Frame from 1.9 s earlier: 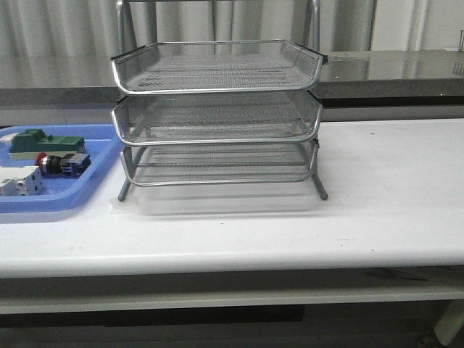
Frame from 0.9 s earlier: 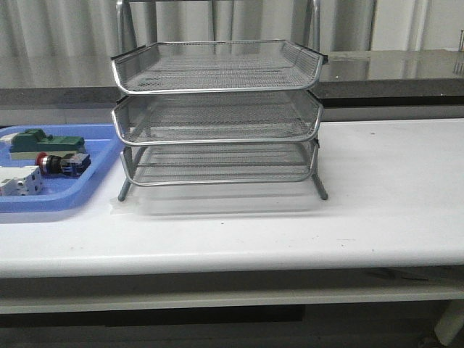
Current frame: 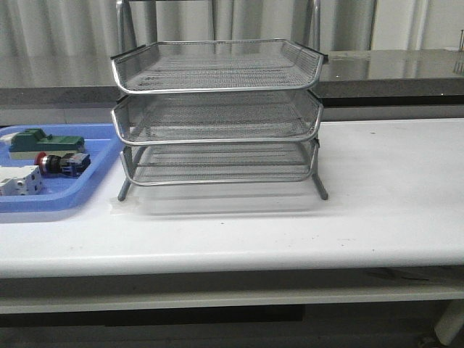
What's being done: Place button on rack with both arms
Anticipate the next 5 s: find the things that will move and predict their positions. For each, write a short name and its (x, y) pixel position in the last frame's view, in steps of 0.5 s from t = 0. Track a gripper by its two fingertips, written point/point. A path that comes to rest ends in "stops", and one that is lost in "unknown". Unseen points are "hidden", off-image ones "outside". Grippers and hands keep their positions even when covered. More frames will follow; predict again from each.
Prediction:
silver mesh sliding tray: (217, 117) (217, 117) (217, 117) (217, 117) (217, 117) (216, 117) (216, 120) (216, 138) (215, 149) stops
robot's right gripper: outside outside (397, 91)/(436, 127) (337, 104)/(359, 140) (287, 113)/(306, 144) (282, 123)/(290, 138) (285, 140)/(290, 150) (308, 173)/(314, 184) (319, 187)/(335, 209) (321, 161)/(352, 195) (379, 132)/(419, 158)

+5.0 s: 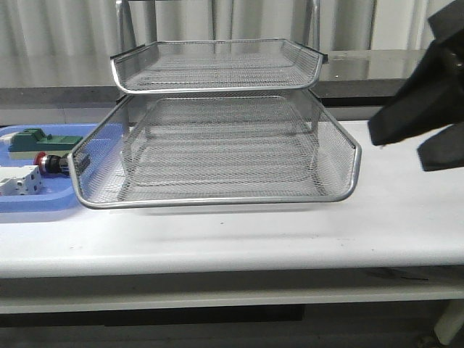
robot's left gripper: outside outside outside outside outside outside outside outside outside outside outside/(17, 38)
robot's right gripper: (379, 132)/(419, 158) outside outside outside stops

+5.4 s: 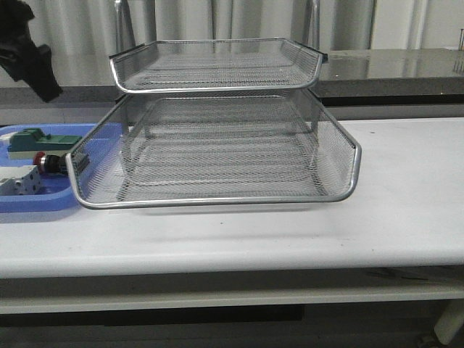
red-capped push button: (63, 164) (63, 164) (63, 164) (62, 164) (61, 162) (60, 145) (54, 66) (33, 1) (76, 2) (133, 49) (200, 127)
robot's left gripper: (28, 76)/(51, 93) (49, 132)/(61, 154) (57, 145)/(67, 168) (63, 153)/(74, 177) (67, 162)/(74, 177) (65, 157)/(70, 166) (56, 62)/(68, 68) outside outside (205, 55)/(219, 62) (232, 137)/(245, 147)

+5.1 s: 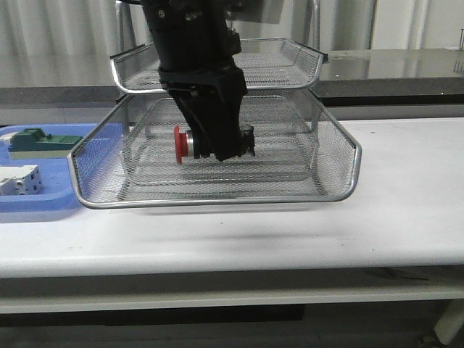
red-capped push button: (214, 143) (215, 146) (218, 154) stops
robot's left gripper: (232, 142)/(245, 152) (230, 142)/(247, 155) (229, 124)/(251, 138) outside/(209, 4) outside outside outside outside outside stops

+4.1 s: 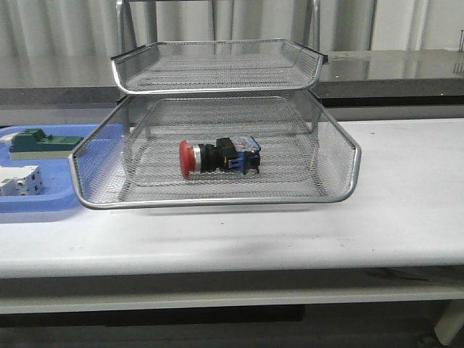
red-capped push button: (220, 157) (220, 157) (220, 157) (220, 157) (220, 157) (222, 143) (222, 130) (222, 117) stops
silver mesh sliding tray: (215, 149) (215, 149) (215, 149) (215, 149) (215, 149) (217, 138) (218, 127) (218, 117) stops
robot's right gripper: outside outside outside (342, 249)/(342, 249) (270, 259)/(270, 259) (249, 229)/(249, 229) (264, 164)/(264, 164) (273, 169)/(273, 169) (351, 111)/(351, 111) outside outside

